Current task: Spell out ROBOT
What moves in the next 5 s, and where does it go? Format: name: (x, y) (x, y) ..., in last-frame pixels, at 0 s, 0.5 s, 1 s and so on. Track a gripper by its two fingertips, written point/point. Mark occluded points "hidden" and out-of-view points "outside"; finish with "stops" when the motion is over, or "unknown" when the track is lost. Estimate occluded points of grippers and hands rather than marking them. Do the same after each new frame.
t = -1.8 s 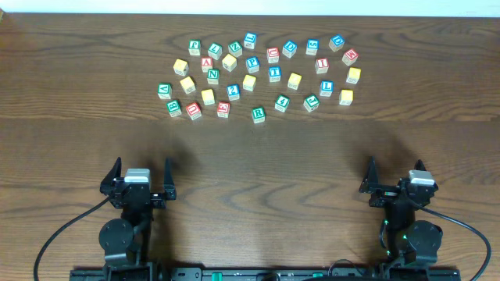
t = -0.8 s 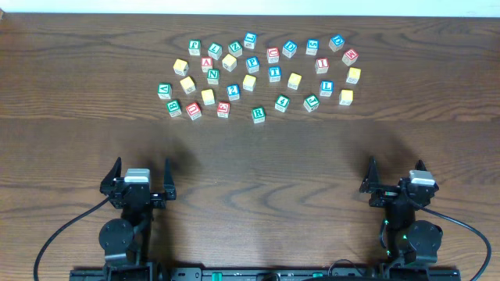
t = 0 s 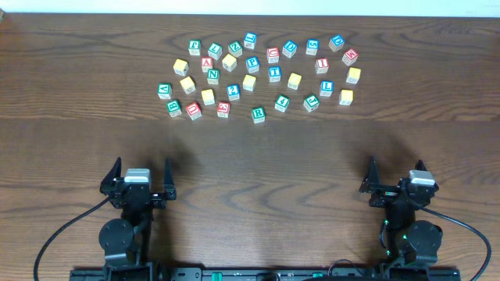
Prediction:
robot's left gripper: (122, 159)/(165, 160) (122, 159)/(165, 160) (122, 159)/(165, 160) (122, 159)/(165, 160) (111, 130)/(157, 132) (116, 89)/(161, 94) (125, 59)/(167, 62) (125, 57)/(167, 56) (131, 58)/(171, 56) (131, 65)/(169, 57) (142, 61)/(181, 52)
robot's right gripper: (373, 157)/(416, 161) (373, 157)/(416, 161) (373, 157)/(416, 161) (375, 155)/(419, 159) (386, 140)/(436, 144) (384, 92)/(433, 92) (363, 58)/(404, 58) (354, 57)/(392, 58) (327, 60)/(360, 64) (314, 65)/(348, 70) (313, 68)/(348, 73)

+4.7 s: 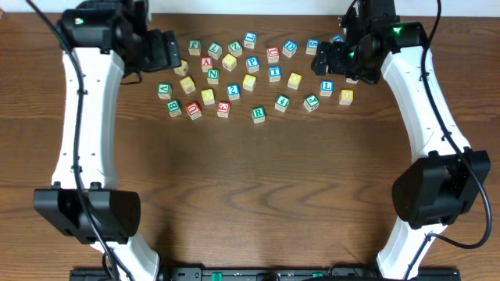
robot's left gripper: (136, 66)/(175, 58) (150, 66)/(186, 57) (194, 81)/(225, 76) (219, 97)/(248, 91) (240, 110)/(263, 104) (249, 117)/(264, 114) (245, 115)/(253, 115) (221, 140)/(231, 140) (221, 141)/(230, 141) (224, 142)/(233, 143) (225, 142)/(233, 144)
robot's right gripper: (313, 66)/(347, 70) (313, 69)/(348, 73) (317, 70)/(351, 75) (351, 73)/(388, 83) (352, 74)/(389, 84) (352, 74)/(389, 84) (353, 74)/(391, 84) (353, 72)/(391, 82) (341, 73)/(380, 81) stops

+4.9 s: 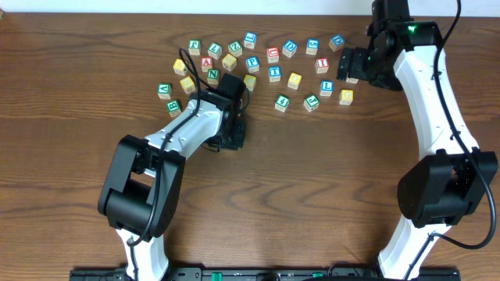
robot's left gripper: (225, 142)/(233, 143) (223, 142)/(234, 144) (223, 143)/(234, 144) (222, 137)/(238, 138) (168, 95)/(188, 92) (150, 94)/(170, 89) stops
robot's right gripper: (341, 74)/(380, 82) (341, 74)/(380, 82) (341, 74)/(380, 82) (341, 74)/(380, 82) (336, 71)/(373, 80) (314, 71)/(352, 76) (293, 66)/(327, 70) (283, 51)/(311, 56) (283, 62)/(308, 69) (285, 64)/(309, 71) (288, 75)/(300, 78)

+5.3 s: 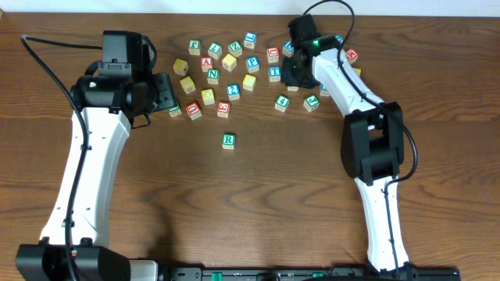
yellow O block: (293, 83) (297, 80) (255, 138) hidden hidden hidden (244, 143) stops
robot's right gripper: (289, 80)/(297, 80) (292, 77)/(300, 77) (250, 135)/(258, 135) (240, 138)/(248, 138) (236, 139)/(248, 139) (226, 110)/(244, 109) (249, 65)/(269, 64) (258, 66)/(280, 65) (257, 66)/(281, 65) (262, 65)/(287, 64) (264, 66)/(290, 65)

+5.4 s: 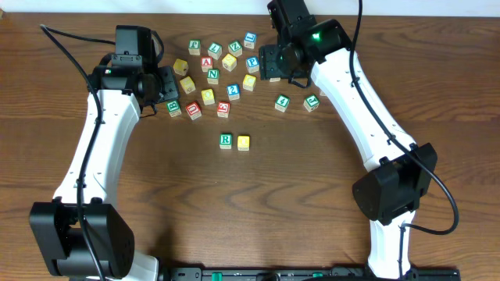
robot's left gripper: (153, 90)/(172, 86) (153, 92)/(172, 87) (153, 93)/(172, 89) (153, 91)/(172, 87) (153, 90)/(172, 86) (153, 90)/(172, 86) (153, 88)/(172, 84) (157, 96)/(174, 88) (163, 104)/(178, 96) (168, 108)/(178, 104) (167, 82)/(178, 81)
robot's right gripper: (264, 68)/(291, 67) (264, 69)/(291, 68) (262, 62)/(289, 61) (261, 59)/(288, 59) (261, 61)/(287, 61) (292, 54)/(318, 57) (276, 54)/(301, 57) (270, 59)/(295, 62) (270, 60)/(296, 63) (270, 61)/(296, 63) (297, 50)/(324, 54)

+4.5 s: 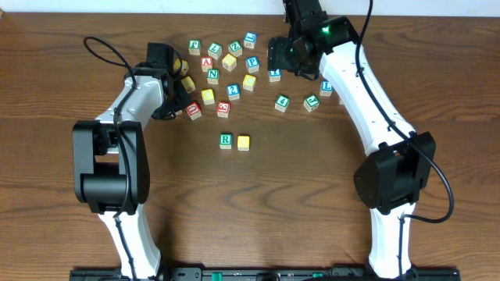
green B block: (174, 108) hidden hidden hidden hidden (267, 145) (267, 145) (267, 145) (267, 145) (267, 145) (262, 142)
robot's left gripper: (168, 108)/(178, 104) (171, 81)/(182, 79) (261, 120)/(269, 128) (265, 139)/(269, 149) (269, 135)/(273, 150) (239, 74)/(259, 92) (147, 87)/(183, 89) stops
robot's right gripper: (270, 61)/(296, 63) (303, 47)/(330, 52) (342, 38)/(370, 46) (341, 40)/(371, 48) (341, 42)/(371, 51) (329, 48)/(361, 54) (272, 105)/(302, 98) (253, 148)/(276, 136) (258, 148)/(274, 139) (261, 146)/(271, 141) (257, 139)/(266, 139)

